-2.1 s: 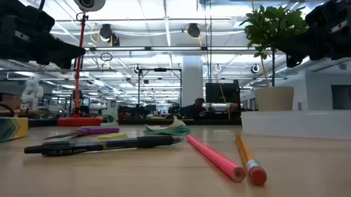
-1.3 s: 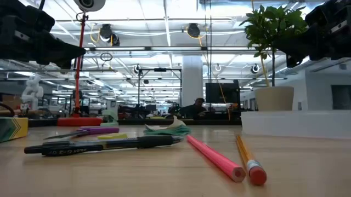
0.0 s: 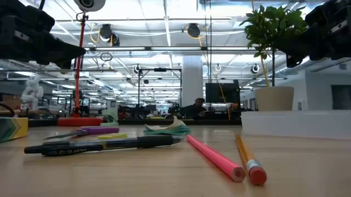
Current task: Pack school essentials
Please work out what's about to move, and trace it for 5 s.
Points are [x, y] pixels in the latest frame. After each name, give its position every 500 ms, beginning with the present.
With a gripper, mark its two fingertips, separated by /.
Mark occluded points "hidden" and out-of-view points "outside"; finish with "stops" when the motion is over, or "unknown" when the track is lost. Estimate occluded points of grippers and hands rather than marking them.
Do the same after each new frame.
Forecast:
robot's left gripper: [85, 51]/[84, 50] [85, 51]/[84, 50] [85, 51]/[84, 50] [85, 51]/[84, 50] [85, 51]/[84, 50] [85, 51]/[84, 50] [85, 50]/[84, 50] [85, 29]/[84, 28] outside [118, 13]/[118, 12] [122, 48]/[123, 47]
robot's right gripper: [275, 52]/[275, 52] [275, 52]/[275, 52] [275, 52]/[275, 52] [274, 53]/[274, 53] [271, 21]/[271, 21] outside outside outside [252, 5]/[252, 5] [252, 10]/[252, 10] [250, 20]/[250, 20]

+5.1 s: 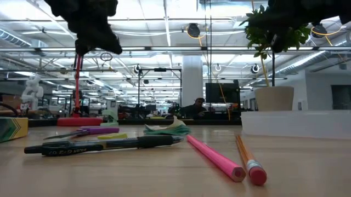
purple-handled scissors: [84, 132] [84, 132] [84, 132] [80, 132] [73, 132] [86, 121] [112, 104] [139, 70] [181, 35] [192, 20] [203, 23]
yellow and green crayon box: [11, 129] [11, 129] [11, 129] [11, 129] [5, 128] [2, 127] stops
robot's left gripper: [121, 54]/[121, 53] [94, 104]/[97, 103] [95, 122]/[105, 120] [98, 134]/[108, 133] [105, 133]/[109, 133] [123, 121]/[126, 121] [141, 99]/[145, 98] [168, 60]/[172, 58] [196, 16]/[200, 13] [199, 3]/outside [209, 2]/outside
robot's right gripper: [249, 21]/[249, 21] [244, 11]/[244, 11] [245, 10]/[245, 10] [246, 8]/[246, 8] [246, 8]/[246, 8] [246, 8]/[246, 8] [242, 18]/[242, 18] [231, 29]/[231, 29] [216, 29]/[214, 40] [196, 16]/[197, 34] [192, 17]/[194, 30]

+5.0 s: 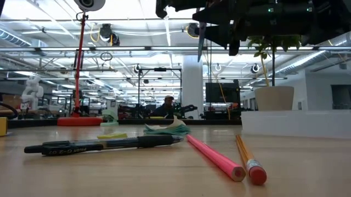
purple-handled scissors: [203, 23] [203, 25] [212, 24] [227, 24] [261, 39] [294, 68] [303, 86] [303, 95] [307, 101] [306, 112] [304, 117]
robot's left gripper: [209, 2]/outside outside outside outside outside outside outside outside stops
robot's right gripper: [192, 17]/[194, 30] [193, 27]/[193, 29] [197, 25]/[198, 27] [218, 24]/[218, 26] [267, 55]/[267, 57] [295, 77]/[295, 78] [318, 102]/[317, 103] [316, 108]/[316, 108] [322, 115]/[321, 115] [321, 115]/[319, 115] [319, 114]/[316, 114]

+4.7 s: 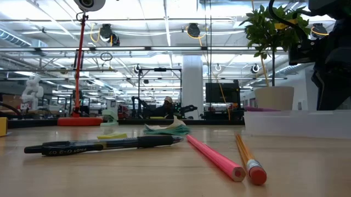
purple-handled scissors: [304, 117] [304, 117] [305, 117] [306, 117] [306, 113] [314, 114] [312, 117] [315, 126] [318, 129] stops
robot's right gripper: [321, 115]/[319, 115] [312, 112]/[308, 111] [316, 119]/[306, 116] [328, 132]/[318, 129] [320, 125]/[317, 124] [333, 122]/[328, 121] [331, 121]/[324, 120] [332, 121]/[322, 120] [334, 129]/[330, 129] [332, 128]/[320, 126] [325, 105]/[314, 108]

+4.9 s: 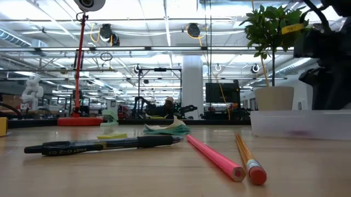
black Pilot pen: [104, 145] [104, 145] [104, 145] [104, 145] [104, 145] [104, 145] [107, 144] [111, 142] [111, 135] [133, 75] [150, 29]
robot's left gripper: outside outside [167, 2]/outside [150, 54]/[147, 40] [126, 111]/[126, 115] [124, 135]/[124, 147] [120, 141]/[120, 147] [119, 144]/[118, 146] [119, 133]/[119, 135] [133, 63]/[133, 62] [156, 32]/[155, 32]
robot's right gripper: [327, 111]/[315, 112] [321, 92]/[309, 97] [312, 78]/[299, 84] [309, 73]/[297, 81] [308, 72]/[295, 79] [306, 68]/[293, 76] [306, 68]/[293, 76] [306, 68]/[293, 76] [292, 58]/[281, 66] [260, 33]/[251, 41] [217, 3]/[211, 10]

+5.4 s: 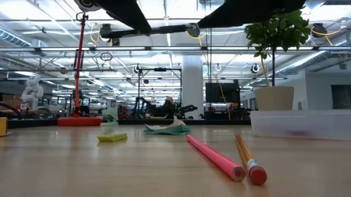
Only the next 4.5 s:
black Pilot pen: [149, 31] [149, 31] [149, 31] [149, 31] [149, 31] [149, 31] [154, 35] [179, 38] [236, 41] [283, 60]
robot's left gripper: [151, 33]/[150, 32] [151, 32]/[150, 31] [151, 32]/[151, 31] [151, 32]/[151, 31] [151, 33]/[151, 31] [151, 33]/[150, 31] [153, 30]/[153, 24] [155, 26]/[155, 20] stops
robot's right gripper: [202, 22]/[199, 25] [194, 16]/[192, 22] [184, 21]/[183, 25] [174, 33]/[175, 36] [175, 31]/[175, 32] [175, 31]/[175, 32] [176, 33]/[176, 34] [201, 29]/[200, 30] [267, 28]/[265, 30] [308, 46]/[306, 47]

